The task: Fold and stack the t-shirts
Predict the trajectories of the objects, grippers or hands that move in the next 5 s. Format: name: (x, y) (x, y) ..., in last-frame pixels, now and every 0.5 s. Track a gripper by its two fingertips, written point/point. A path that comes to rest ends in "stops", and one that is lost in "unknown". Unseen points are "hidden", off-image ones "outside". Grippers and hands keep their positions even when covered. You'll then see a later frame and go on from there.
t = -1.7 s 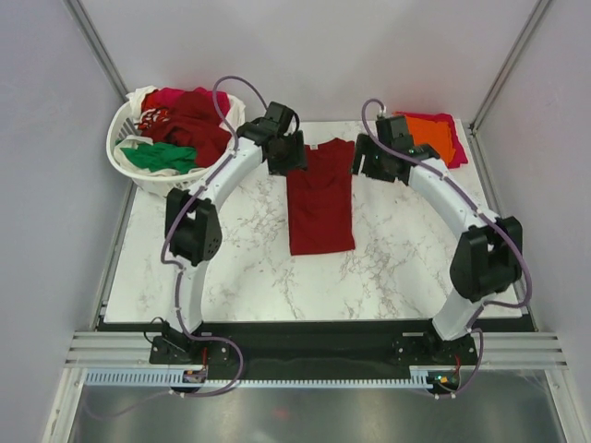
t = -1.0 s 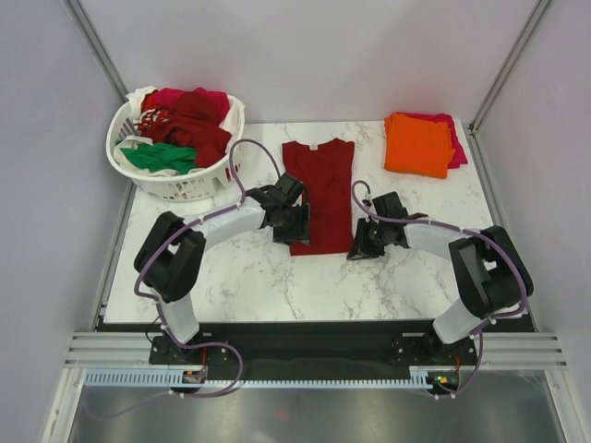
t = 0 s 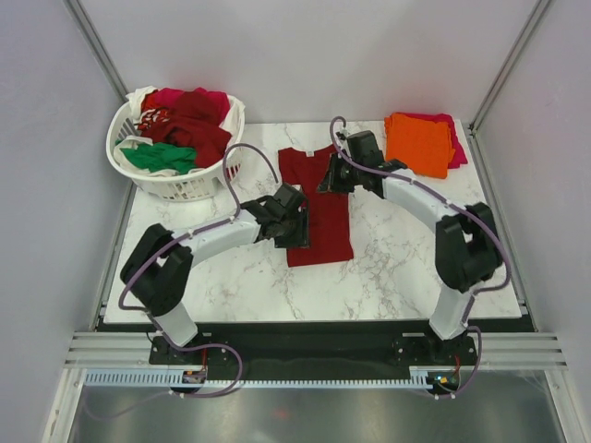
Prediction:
dark red t-shirt: (318, 205) (318, 204) (319, 203) (319, 203) (319, 203) (319, 203) (319, 204) (324, 211) (328, 219) (326, 221) (324, 215)
robot's left gripper: (295, 246)/(309, 245) (293, 257)/(306, 256) (291, 258)/(307, 258) (285, 253)/(305, 253) (277, 263)/(299, 262) (281, 265)/(300, 262) (298, 259)/(298, 259) (304, 264)/(304, 264) (309, 263)/(309, 263) (305, 213)/(305, 213) (299, 196)/(299, 196)
robot's right gripper: (319, 190)/(319, 190) (347, 194)/(347, 194) (339, 174)/(354, 180) (352, 236)/(370, 243) (347, 249)/(357, 252) (350, 254)/(350, 254) (350, 254)/(350, 254) (354, 257)/(354, 257) (367, 250)/(367, 250) (363, 201)/(363, 201) (350, 179)/(350, 179)

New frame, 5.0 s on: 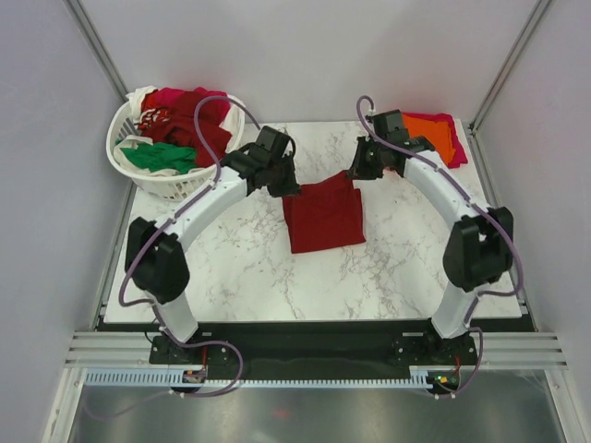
dark red t-shirt: (324, 214) (322, 214) (322, 214) (324, 208) (330, 187) (378, 154) (425, 142) stops
robot's left gripper: (298, 193)/(298, 193) (280, 190)/(298, 185) (267, 179)/(286, 176) (240, 222)/(259, 220) (214, 243)/(234, 242) (198, 244)/(219, 242) stops
robot's right gripper: (349, 177)/(349, 177) (356, 170)/(383, 176) (343, 208)/(365, 216) (334, 200)/(348, 206) (338, 182)/(338, 182) (381, 127)/(381, 127) (449, 132)/(449, 132) (448, 133)/(448, 133) (438, 137)/(449, 153) (469, 102)/(488, 118) (407, 119)/(408, 120)

